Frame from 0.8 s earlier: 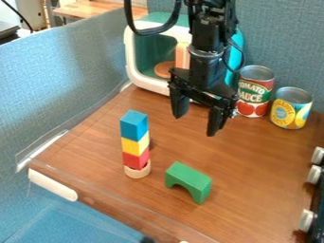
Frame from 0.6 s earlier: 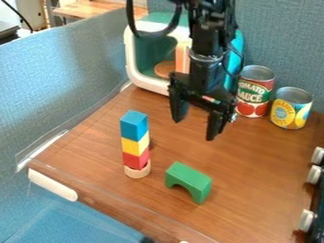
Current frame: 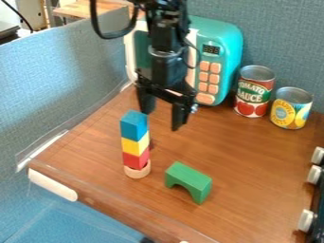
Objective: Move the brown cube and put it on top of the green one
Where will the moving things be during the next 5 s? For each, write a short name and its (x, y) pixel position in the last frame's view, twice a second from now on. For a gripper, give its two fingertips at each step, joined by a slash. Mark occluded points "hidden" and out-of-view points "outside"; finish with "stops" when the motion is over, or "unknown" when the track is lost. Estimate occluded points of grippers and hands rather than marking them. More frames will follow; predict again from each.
dark brown cylinder block: (142, 141) (142, 141) (142, 141) hidden hidden hidden hidden (160, 96) (190, 83) (211, 109) (219, 138)
black robot gripper: (145, 114)/(175, 130) (127, 118)/(153, 131) (124, 124)/(150, 137) (125, 132)/(150, 144) (127, 138)/(152, 149) (128, 140)/(152, 151) (132, 128)/(154, 136) (146, 98)/(172, 104) (175, 86)/(204, 92) (193, 111)/(225, 120) (199, 138)/(234, 151)

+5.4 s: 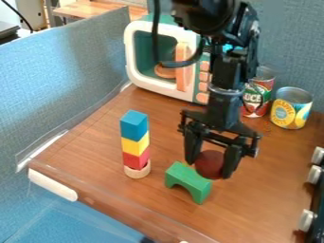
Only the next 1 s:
dark brown cylinder block: (210, 164) (200, 170) (191, 174)
black robot gripper: (190, 164)/(225, 178) (180, 169)/(214, 183) (173, 174)/(206, 186)

